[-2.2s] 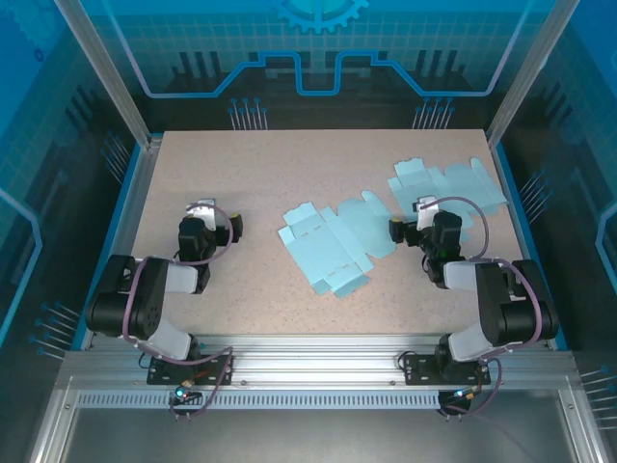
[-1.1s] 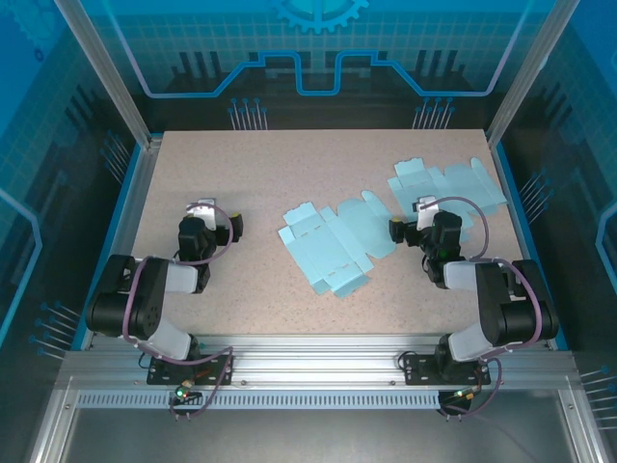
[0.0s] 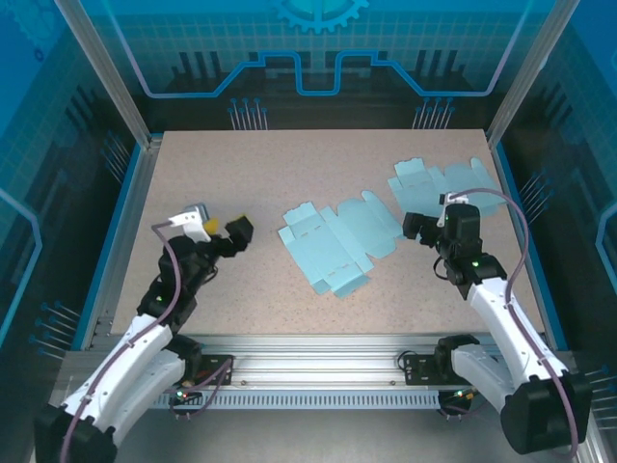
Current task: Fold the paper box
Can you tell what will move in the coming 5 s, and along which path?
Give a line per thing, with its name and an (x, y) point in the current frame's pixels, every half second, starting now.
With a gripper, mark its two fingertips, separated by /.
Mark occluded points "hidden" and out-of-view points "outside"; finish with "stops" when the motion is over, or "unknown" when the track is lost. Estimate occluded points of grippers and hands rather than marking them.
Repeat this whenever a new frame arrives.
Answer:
light blue paper box blank: (339, 241) (339, 241) (339, 241) (338, 241) (332, 240) (312, 236) (318, 222) (326, 211) (327, 211) (324, 211) (323, 207)
robot's left gripper: (217, 219)/(245, 215) (265, 267)/(292, 261) (270, 276)/(298, 268) (267, 269)/(294, 261) (264, 269)/(292, 262) (263, 271)/(292, 265) (247, 258)/(274, 247) (255, 250)/(277, 238) (278, 246)/(296, 231) (286, 244)/(300, 227) (293, 241)/(301, 229)
robot's right gripper: (413, 216)/(448, 222) (381, 253)/(408, 252) (360, 281)/(382, 279) (345, 283)/(366, 287) (348, 283)/(356, 286) (340, 273)/(340, 274) (339, 249)/(339, 249) (344, 235)/(344, 236) (344, 234)/(344, 235) (340, 239)/(340, 239) (338, 240)/(338, 240)

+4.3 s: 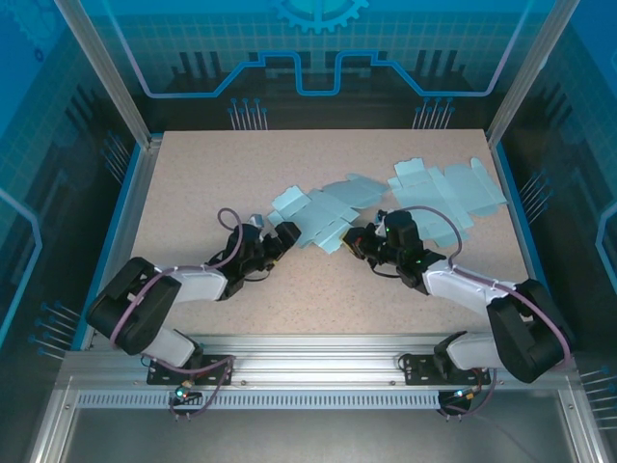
light blue paper box blank: (325, 212) (323, 208) (322, 205) (320, 202) (317, 199) (320, 204) (322, 221) (319, 223) (306, 229) (299, 229) (295, 224)
robot's left gripper: (282, 249)/(298, 231) (291, 243)/(302, 227) (292, 237)/(295, 233) (291, 212)/(292, 212) (277, 197)/(278, 197) (277, 207)/(278, 208) (276, 216)/(276, 217) (276, 214)/(276, 215) (271, 183)/(278, 196) (259, 152)/(277, 186) (253, 157)/(267, 188)
robot's right gripper: (342, 237)/(342, 237) (339, 239)/(339, 240) (338, 241)/(338, 241) (337, 238)/(347, 245) (347, 207)/(372, 195) (349, 194)/(369, 161) (351, 202)/(362, 166) (344, 193)/(344, 192) (335, 199)/(335, 199) (326, 196)/(327, 196) (324, 193)/(324, 193)

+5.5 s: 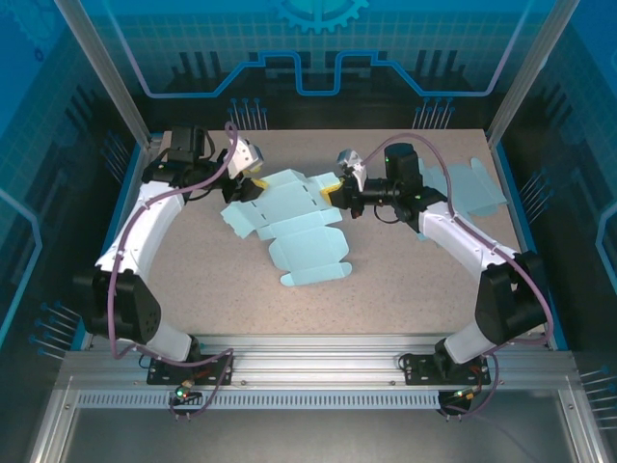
light blue paper box blank: (293, 225) (297, 224) (305, 233) (319, 234) (328, 237) (328, 237) (328, 236) (325, 235) (326, 232) stops
robot's left gripper: (260, 170)/(266, 186) (269, 182)/(269, 183) (287, 196)/(287, 196) (314, 202)/(314, 202) (322, 204)/(322, 204) (322, 203)/(322, 203) (321, 202)/(321, 202) (319, 201)/(319, 201) stops
robot's right gripper: (322, 193)/(323, 192) (325, 190)/(325, 189) (346, 201)/(357, 196) (376, 197)/(397, 199) (356, 194)/(371, 199) (343, 190)/(355, 197) (338, 194)/(350, 202) (338, 195)/(347, 201) (365, 214)/(377, 220) (365, 229)/(380, 236) (356, 211)/(369, 219)

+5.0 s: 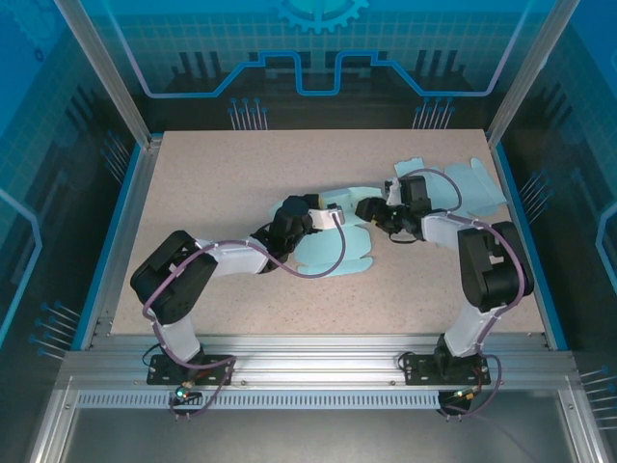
light blue paper box blank: (328, 229) (328, 228) (328, 228) (328, 227) (330, 226) (332, 225) (335, 220) stops
robot's left gripper: (318, 197)/(318, 198) (317, 197)/(317, 198) (317, 197)/(317, 197) (315, 196)/(315, 196) (315, 194)/(315, 195) (320, 193)/(320, 193) (325, 188)/(325, 188) (326, 188)/(326, 188) (326, 186)/(326, 186) (325, 192)/(326, 193) (326, 194)/(326, 194)
robot's right gripper: (356, 211)/(369, 218) (356, 208)/(369, 216) (354, 215)/(367, 223) (355, 208)/(364, 213) (361, 212)/(365, 214) (359, 210)/(364, 213) (359, 212)/(364, 215) (359, 214)/(364, 217) (353, 213)/(359, 215) (364, 204)/(372, 207) (374, 198)/(381, 200)

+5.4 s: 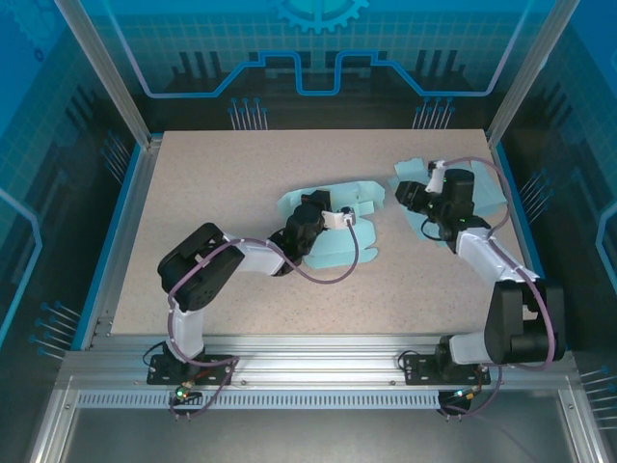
robot's right gripper: (398, 187)/(407, 190) (399, 187)/(406, 191) (380, 197)/(387, 201) (375, 208)/(382, 211) (370, 211)/(377, 213) (363, 211)/(370, 213) (362, 216)/(369, 217) (356, 218)/(364, 218) (352, 215)/(363, 214) (346, 209)/(356, 207) (346, 208)/(354, 207)

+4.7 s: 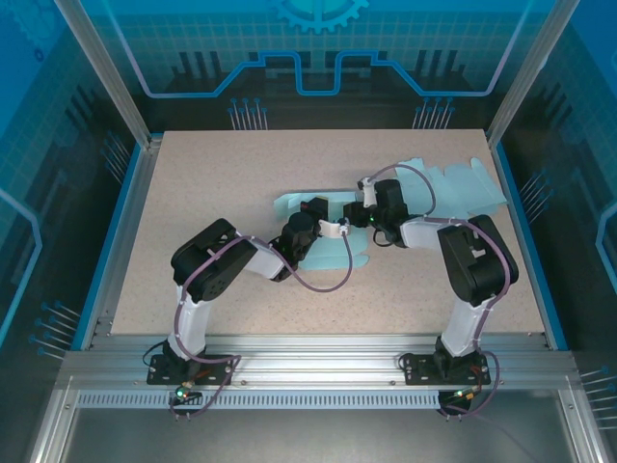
light blue paper box blank: (325, 228) (331, 234) (333, 237) (334, 237) (334, 238) (334, 238) (331, 242) (333, 250) (330, 250) stops
robot's left gripper: (325, 200)/(325, 200) (330, 205)/(330, 205) (335, 208)/(335, 208) (336, 209)/(336, 209) (328, 193)/(334, 212) (309, 188)/(330, 218) (227, 189)/(266, 197) (253, 211)/(286, 217) (266, 215)/(297, 219) (272, 213)/(303, 214) (254, 210)/(287, 210)
robot's right gripper: (345, 209)/(356, 207) (350, 211)/(358, 209) (354, 218)/(363, 216) (360, 218)/(362, 217) (360, 216)/(362, 215) (360, 214)/(362, 214) (355, 216)/(357, 216) (354, 224)/(356, 224) (350, 228)/(352, 228) (356, 231)/(358, 231) (356, 226)/(358, 226)

